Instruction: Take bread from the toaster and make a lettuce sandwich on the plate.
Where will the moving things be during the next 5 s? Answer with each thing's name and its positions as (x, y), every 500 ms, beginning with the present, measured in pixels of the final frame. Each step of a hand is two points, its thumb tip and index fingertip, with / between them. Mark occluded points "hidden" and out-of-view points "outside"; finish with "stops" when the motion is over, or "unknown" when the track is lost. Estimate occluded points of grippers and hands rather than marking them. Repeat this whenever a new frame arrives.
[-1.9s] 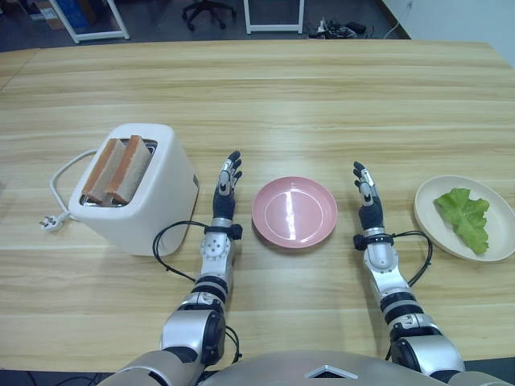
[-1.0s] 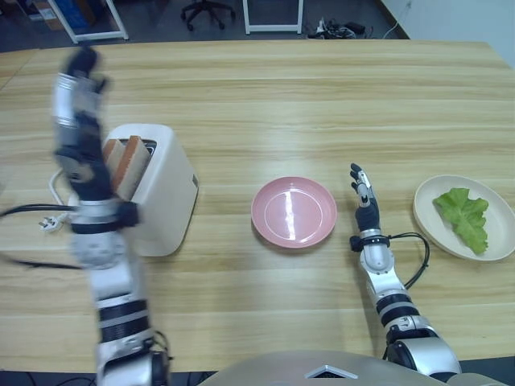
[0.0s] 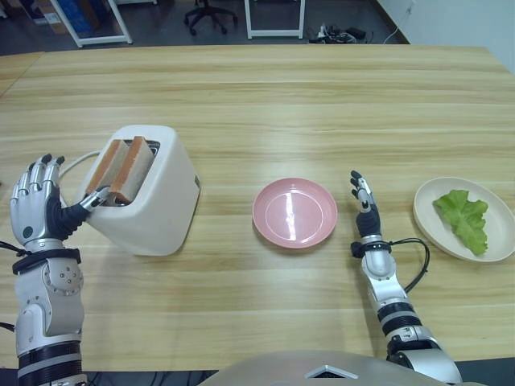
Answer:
bread slice: (108, 175) (118, 144) (128, 113) (138, 82) (220, 147) (302, 212) (299, 214) (296, 215) stops
green lettuce leaf: (464, 218) (464, 218) (464, 218) (464, 218) (464, 218) (464, 218) (464, 218) (464, 218) (465, 212) (466, 203) (467, 194)
left robot hand: (108, 189)/(61, 158) (97, 149)/(62, 123) (85, 109)/(62, 88) (74, 69)/(63, 53) (181, 130)/(173, 117) (289, 191)/(284, 182) (274, 193)/(268, 172) (259, 195)/(253, 163) (254, 198)/(247, 162) (257, 202)/(249, 166) (260, 205)/(251, 170)
right robot hand: (362, 191)/(354, 172) (361, 192)/(353, 173) (360, 193)/(352, 175) (359, 194)/(351, 176) (358, 193)/(351, 175) (358, 193)/(351, 175) (401, 180)/(419, 147) (444, 168)/(487, 120) (466, 169)/(507, 126) (473, 179)/(495, 154) (480, 190)/(484, 183)

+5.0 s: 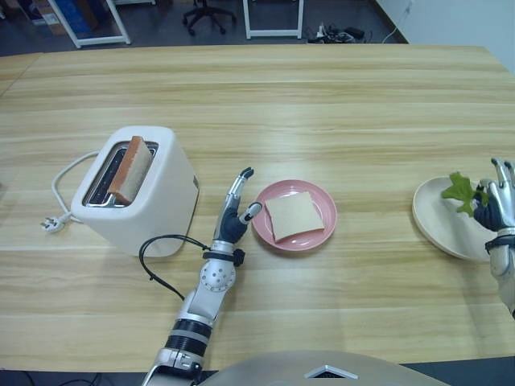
bread slice: (132, 172) (132, 172) (132, 172) (132, 172) (132, 172) (132, 172) (132, 172) (130, 171) (116, 151) (177, 157) (258, 170)
green lettuce leaf: (467, 194) (333, 144) (291, 187) (288, 194) (289, 201) (290, 204) stops
left robot hand: (260, 205)/(251, 170) (255, 200)/(248, 170) (256, 200)/(249, 171) (256, 201)/(250, 172) (259, 203)/(252, 174) (233, 194)/(214, 162) (165, 170)/(117, 130) (136, 170)/(106, 151) (111, 149)/(88, 136) (170, 148)/(154, 136) (251, 155)/(243, 142)
right robot hand: (480, 190)/(484, 183) (348, 141)/(350, 122) (300, 185)/(296, 171) (299, 205)/(295, 188) (291, 224)/(289, 189) (314, 215)/(310, 173) (384, 163)/(372, 131) (400, 154)/(384, 124) (402, 157)/(387, 126) (405, 158)/(392, 131) (408, 160)/(397, 137)

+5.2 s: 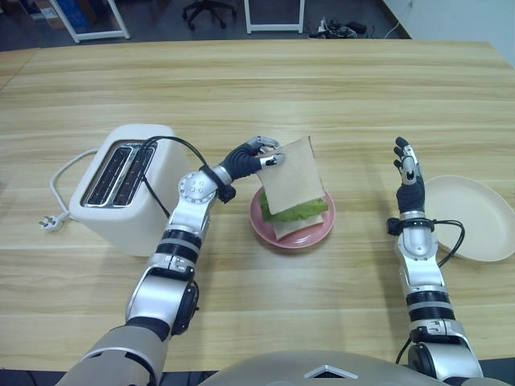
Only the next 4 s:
bread slice: (294, 214) (294, 214) (295, 211) (288, 204) (287, 212) (290, 218) (290, 212) (291, 197) (292, 185)
bread slice: (291, 175) (290, 195) (291, 199) (282, 191) (280, 200) (284, 205) (285, 201) (286, 187) (287, 177)
green lettuce leaf: (291, 205) (291, 205) (291, 203) (281, 199) (280, 206) (282, 211) (283, 205) (284, 191) (286, 180)
pink plate: (292, 213) (292, 213) (293, 211) (286, 202) (286, 210) (288, 216) (289, 210) (290, 196) (291, 184)
left robot hand: (283, 158)/(278, 145) (286, 177)/(281, 166) (288, 182)/(282, 171) (276, 183)/(270, 170) (279, 168)/(264, 134) (248, 203)/(241, 172) (221, 253)/(223, 239) (239, 233)/(238, 214) (253, 217)/(250, 194)
right robot hand: (409, 160)/(399, 139) (390, 164)/(383, 141) (292, 245)/(291, 193) (284, 243)/(281, 199) (286, 248)/(283, 202) (319, 266)/(315, 230) (351, 281)/(346, 268) (335, 257)/(333, 241) (323, 238)/(322, 220)

